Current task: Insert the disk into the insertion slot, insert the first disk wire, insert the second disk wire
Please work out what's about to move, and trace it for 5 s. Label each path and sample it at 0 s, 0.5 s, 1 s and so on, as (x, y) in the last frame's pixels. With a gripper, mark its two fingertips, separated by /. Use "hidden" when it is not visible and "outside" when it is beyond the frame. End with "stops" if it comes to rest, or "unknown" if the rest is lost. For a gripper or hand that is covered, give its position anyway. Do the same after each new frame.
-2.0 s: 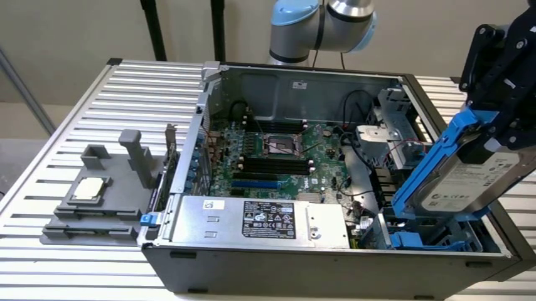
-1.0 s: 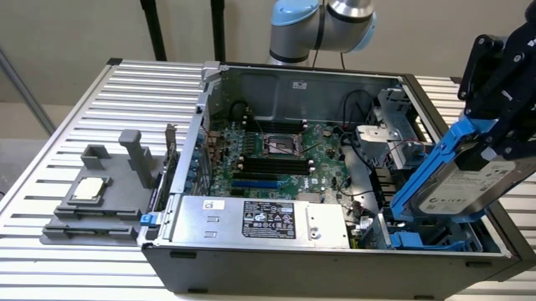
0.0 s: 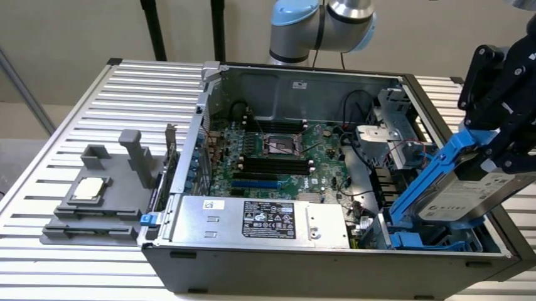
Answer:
hard disk in blue caddy: (465, 181) (463, 183) (462, 184) (461, 186) (458, 186) (456, 186) (453, 186) (451, 187) (448, 187) (446, 188) (440, 203)
gripper: (457, 157)/(468, 175) (454, 159)/(465, 177) (454, 161)/(465, 179) (452, 164)/(463, 182) (451, 165)/(461, 183) (448, 167)/(459, 184) (446, 167)/(457, 185) (444, 167)/(454, 184) (441, 167)/(451, 184) (439, 167)/(448, 184) (437, 167)/(446, 184)

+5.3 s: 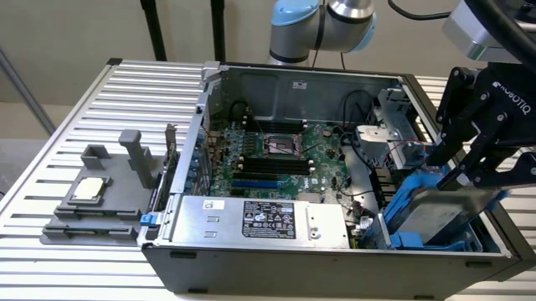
hard disk in blue caddy: (435, 212) (427, 220) (419, 229) (411, 237) stops
gripper: (436, 167)/(446, 185) (435, 164)/(446, 187) (437, 165)/(448, 187) (438, 164)/(450, 187) (438, 164)/(450, 187) (438, 164)/(450, 187) (440, 164)/(452, 187) (450, 162)/(462, 184) (458, 162)/(471, 184) (461, 167)/(473, 188) (460, 172)/(472, 193)

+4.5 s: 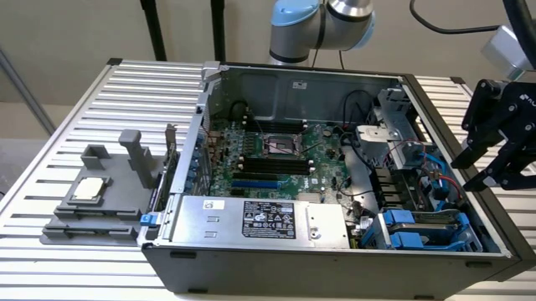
gripper: (461, 167)/(473, 188) (460, 172)/(472, 193) (457, 177)/(468, 197) (453, 181)/(464, 201) (449, 185)/(460, 205) (439, 188)/(450, 208) (434, 181)/(449, 210) (436, 183)/(451, 213) (438, 188)/(454, 218) (443, 195)/(459, 228) (449, 199)/(466, 232)

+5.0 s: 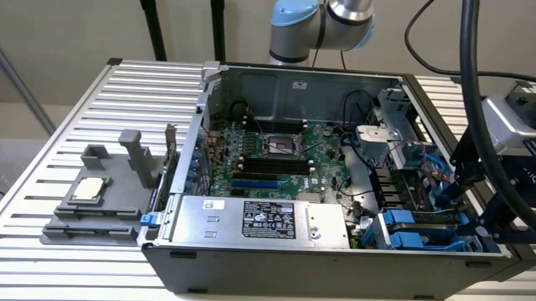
gripper: (449, 199)/(466, 232) (451, 200)/(468, 234) (452, 201)/(468, 233) (453, 204)/(466, 230) (451, 203)/(465, 228) (448, 199)/(462, 224) (451, 203)/(458, 216) (451, 203)/(459, 216) (453, 206)/(457, 213) (453, 207)/(456, 212) (447, 205)/(450, 210)

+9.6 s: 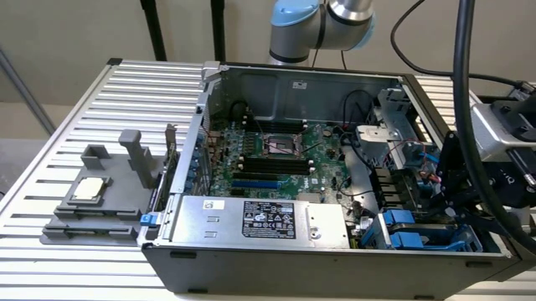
gripper: (434, 209)/(436, 213) (435, 208)/(437, 213) (436, 208)/(438, 213) (436, 208)/(438, 213) (435, 210)/(437, 215) (434, 209)/(436, 213) (435, 212)/(437, 217) (435, 213)/(437, 217) (436, 207)/(440, 218) (444, 198)/(448, 209) (453, 188)/(458, 199)

